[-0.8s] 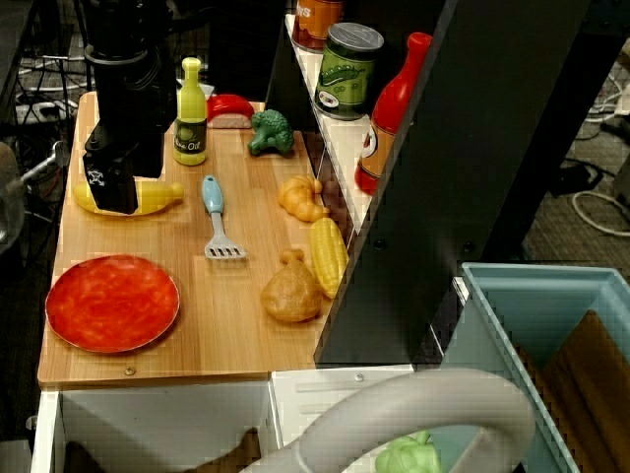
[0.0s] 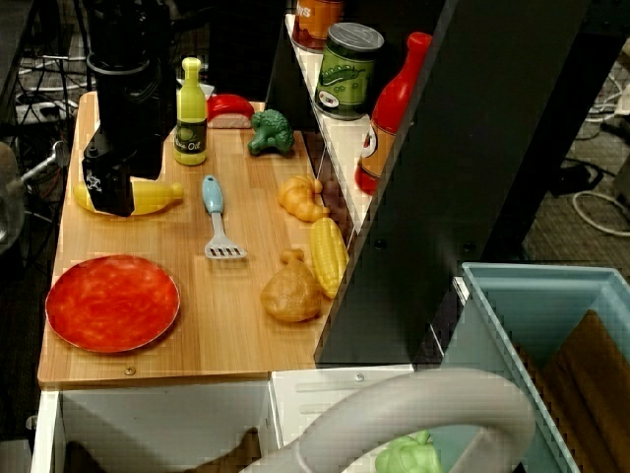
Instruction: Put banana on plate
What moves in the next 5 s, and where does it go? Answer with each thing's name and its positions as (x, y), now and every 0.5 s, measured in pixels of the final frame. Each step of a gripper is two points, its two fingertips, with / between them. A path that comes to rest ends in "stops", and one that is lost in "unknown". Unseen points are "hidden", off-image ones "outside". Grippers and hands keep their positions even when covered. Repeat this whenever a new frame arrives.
yellow toy banana: (128, 198) (128, 198) (128, 198) (128, 198) (128, 198) (128, 198) (128, 198) (129, 199) (130, 200) (119, 211) (102, 229)
black robot gripper: (116, 213)/(145, 176) (132, 203)/(156, 169) (147, 186)/(163, 154) (137, 197)/(154, 162) (121, 190)/(137, 156) (108, 194)/(122, 161) (114, 206)/(124, 171) (129, 226)/(136, 189) (135, 229)/(141, 193) (124, 242)/(132, 207) (102, 262)/(113, 227)

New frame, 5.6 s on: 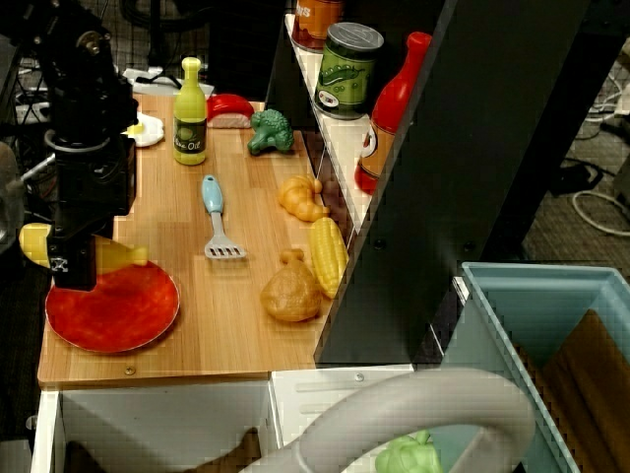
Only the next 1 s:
yellow toy banana: (81, 250) (83, 283) (86, 289)
black robot gripper: (76, 287)/(91, 250) (74, 302)/(90, 265) (72, 305)/(93, 262)

